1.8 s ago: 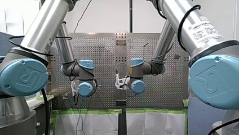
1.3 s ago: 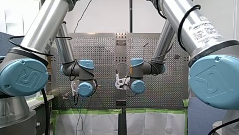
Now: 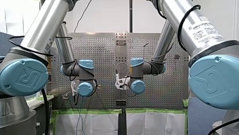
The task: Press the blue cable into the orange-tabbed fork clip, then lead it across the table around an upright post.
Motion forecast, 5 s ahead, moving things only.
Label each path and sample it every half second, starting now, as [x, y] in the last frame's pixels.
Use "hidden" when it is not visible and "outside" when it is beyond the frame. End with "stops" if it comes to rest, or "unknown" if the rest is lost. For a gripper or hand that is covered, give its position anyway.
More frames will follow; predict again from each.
robot's right gripper: [128, 80] [128, 80] [128, 80] [128, 80] [128, 80] [128, 80] [128, 79] [126, 82] [124, 95] [123, 89] [122, 77]

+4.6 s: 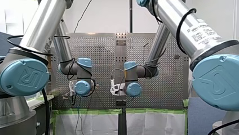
blue cable: [88, 100] [88, 98] [88, 100] [87, 102] [87, 104] stops
robot's left gripper: [93, 83] [92, 82] [90, 82] [89, 86] [86, 90] [88, 90] [88, 96] [86, 95] [85, 93] stops
robot's right gripper: [123, 87] [122, 75] [124, 82] [123, 86] [124, 92] [125, 93] [125, 92] [123, 92] [123, 91] [124, 92] [126, 94]

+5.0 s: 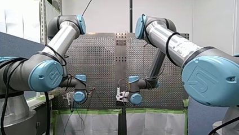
robot's left gripper: [85, 93] [85, 92] [85, 91] [84, 90] [86, 91] [82, 94] [83, 101] [84, 99] [85, 94] [88, 88] [88, 92]
robot's right gripper: [126, 94] [127, 94] [129, 92] stops

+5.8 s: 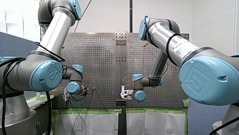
robot's left gripper: [85, 91] [87, 92] [95, 88] [98, 88] [97, 89] [99, 90] [100, 91] [100, 90] [100, 90] [100, 90] [102, 86]

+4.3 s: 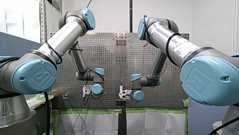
blue cable: [92, 104] [92, 103] [93, 100] [93, 95] [94, 89] [94, 85] [96, 83] [98, 82] [100, 81] [101, 81] [103, 82]
robot's left gripper: [100, 90] [100, 89] [104, 81] [106, 69] [108, 53] [109, 46] [112, 42] [116, 38] [120, 36] [125, 38] [131, 42]
robot's right gripper: [128, 93] [129, 92] [130, 82] [129, 70] [129, 56] [132, 43] [136, 36] [141, 34] [145, 34] [149, 34] [154, 34]

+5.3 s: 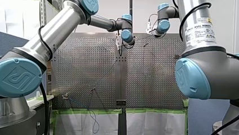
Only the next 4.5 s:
blue cable: [104, 82] [106, 82] [106, 82] [106, 83] [107, 83] [108, 82] [108, 81] [110, 78] [113, 76] [115, 75]
robot's left gripper: [132, 42] [135, 43] [135, 41] [136, 46] [136, 49] [135, 53] [134, 54] stops
robot's right gripper: [157, 34] [161, 36] [161, 39] [162, 44] [162, 53] [161, 59] [160, 67] [161, 77] [163, 82] [167, 92]

